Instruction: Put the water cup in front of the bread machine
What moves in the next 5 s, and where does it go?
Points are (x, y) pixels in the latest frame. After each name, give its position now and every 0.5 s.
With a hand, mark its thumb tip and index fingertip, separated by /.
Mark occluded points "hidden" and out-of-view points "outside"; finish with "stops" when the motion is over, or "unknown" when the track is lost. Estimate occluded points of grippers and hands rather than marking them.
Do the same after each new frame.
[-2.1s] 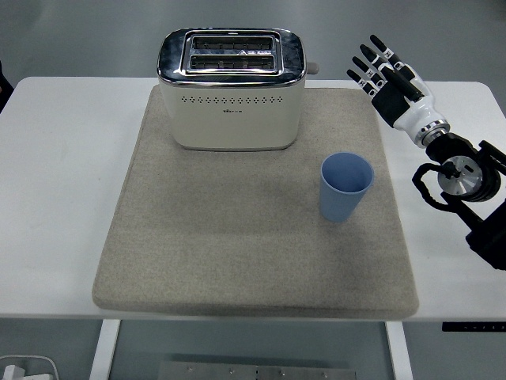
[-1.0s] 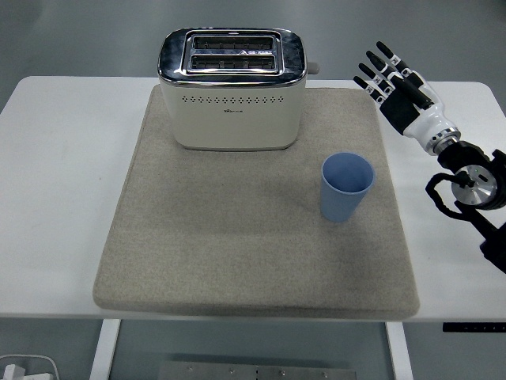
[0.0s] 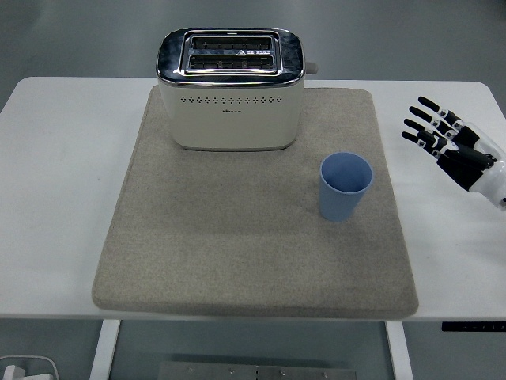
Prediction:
blue plastic cup: (345, 186) (345, 186) (345, 186) (345, 186) (345, 186) (345, 186) (344, 186) (341, 188) (338, 190) (335, 190) (313, 181)
black and white robot hand: (440, 149)/(420, 99) (425, 179)/(419, 127) (407, 201)/(406, 143) (379, 210)/(379, 149) (365, 209)/(366, 148) (356, 204)/(357, 144) (342, 205)/(343, 146) (333, 205)/(333, 146) (328, 205)/(330, 146) (327, 201)/(327, 146) (304, 188)/(300, 148)

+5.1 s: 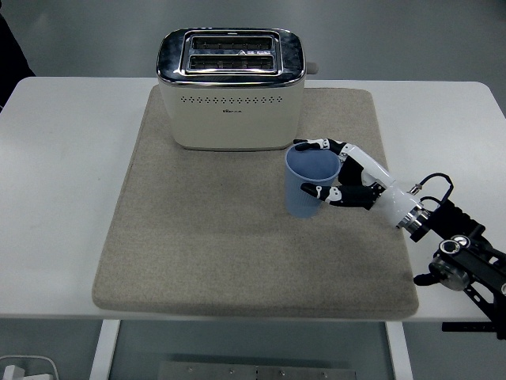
blue plastic cup: (310, 180) (260, 172) (227, 172) (219, 173) (223, 176) (224, 179) (225, 179) stops
black and white robot hand: (301, 187)/(296, 148) (251, 181)/(245, 142) (215, 181)/(210, 141) (205, 181)/(201, 141) (209, 185)/(206, 143) (210, 189)/(207, 142) (211, 192)/(211, 134) (211, 192)/(212, 133) (211, 192)/(210, 132) (211, 190)/(210, 130) (220, 183)/(220, 124)

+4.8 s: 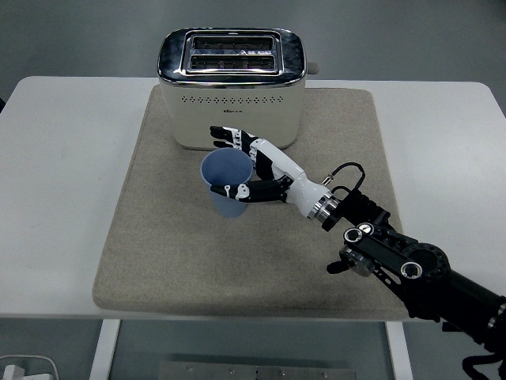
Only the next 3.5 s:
black and white robot hand: (211, 188)/(210, 128) (230, 177)/(230, 120) (252, 169)/(254, 114) (292, 152)/(297, 101) (325, 127)/(331, 91) (342, 111)/(352, 86) (355, 93)/(366, 79) (386, 92)/(376, 66)

